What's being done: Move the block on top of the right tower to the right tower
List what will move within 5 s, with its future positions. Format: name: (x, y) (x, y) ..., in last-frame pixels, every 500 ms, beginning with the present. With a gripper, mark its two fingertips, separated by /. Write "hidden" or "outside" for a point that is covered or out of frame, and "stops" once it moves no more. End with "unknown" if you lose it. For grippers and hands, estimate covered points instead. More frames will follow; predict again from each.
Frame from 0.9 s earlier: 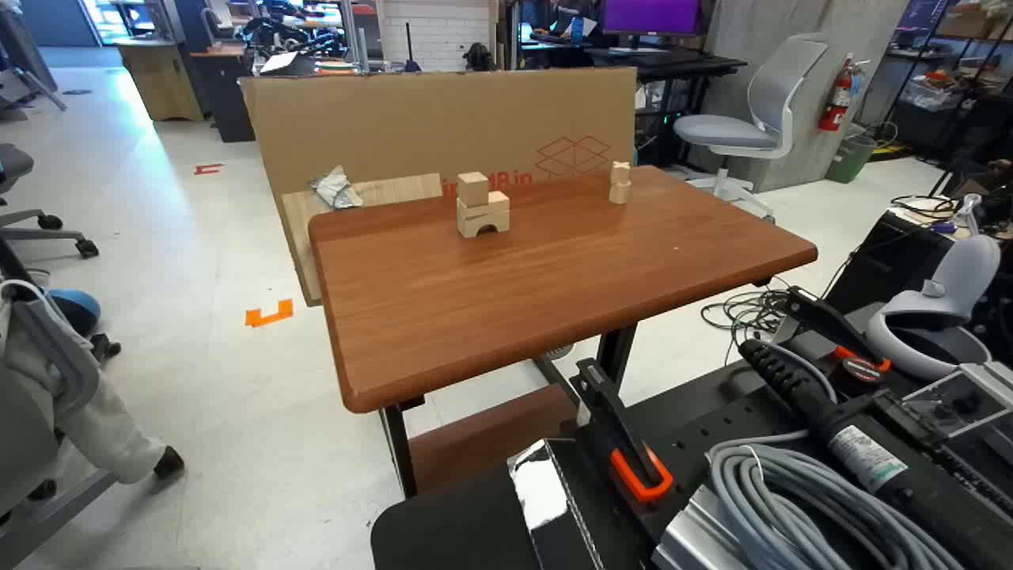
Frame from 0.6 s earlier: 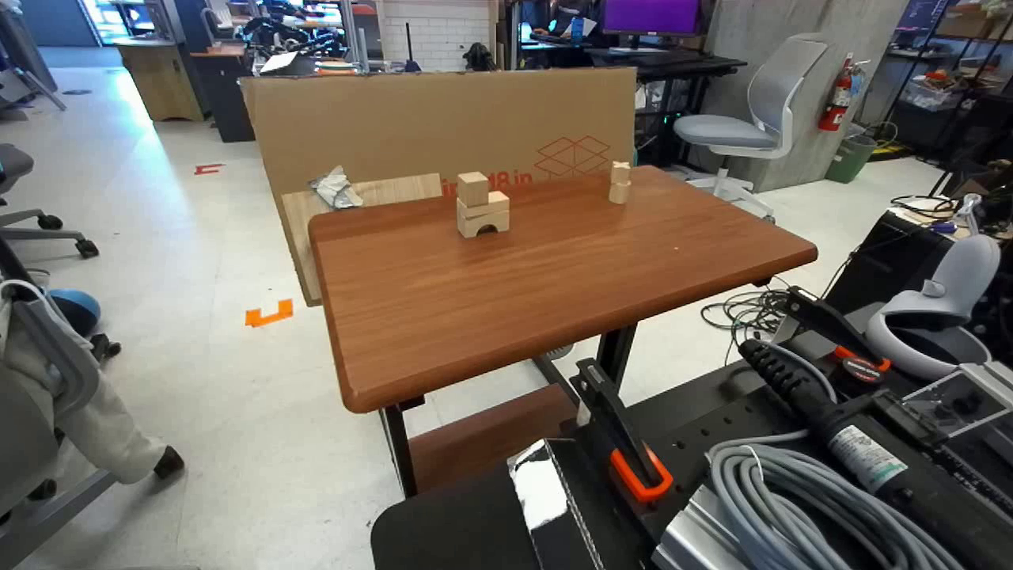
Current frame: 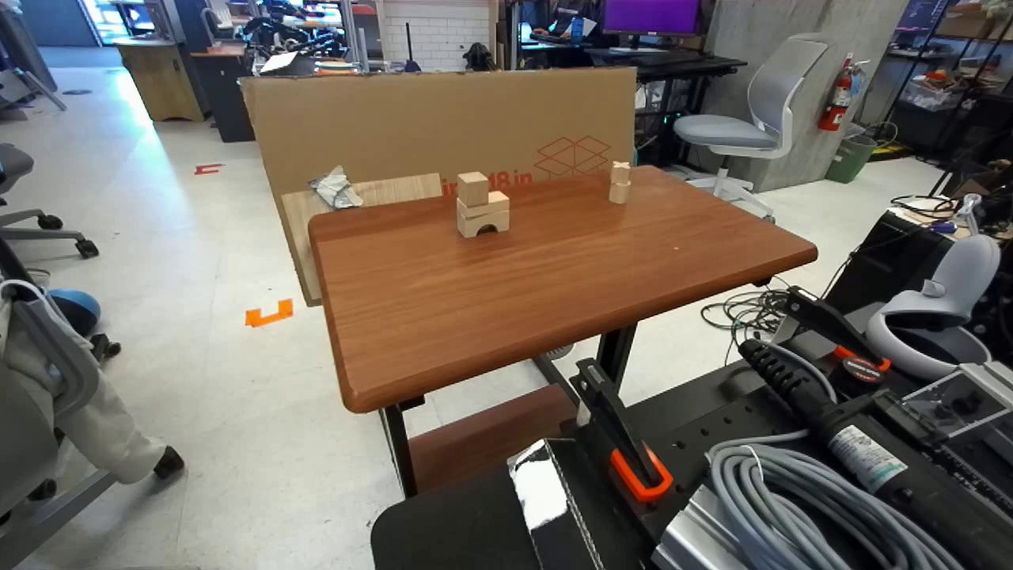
wooden cube block: (473, 188) (473, 188) (473, 188) (473, 188) (473, 188) (473, 188) (473, 188) (475, 188) (475, 180) (488, 147) (545, 112)
gripper: outside outside outside (594, 11)/outside (565, 73)/(480, 72) (539, 133)/(467, 138) (514, 155)/(446, 165) (514, 178)/(457, 193) (491, 194)/(469, 201) (496, 161)/(473, 166) (563, 118)/(540, 119)

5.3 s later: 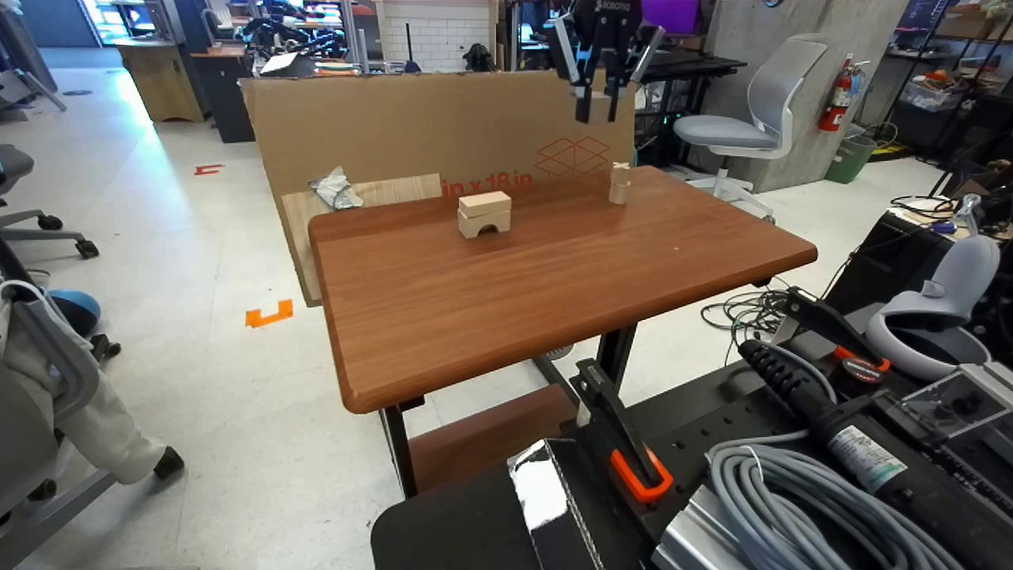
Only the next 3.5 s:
wooden cube block: (597, 106) (623, 112) (649, 118) (637, 134) (628, 143) (624, 150) stops
gripper: (607, 121)/(586, 122) (642, 126)/(620, 127) (662, 130)/(641, 130) (645, 147)/(625, 147) (637, 155)/(617, 155) (634, 161)/(614, 161) (641, 169)/(604, 169) (645, 137)/(585, 136)

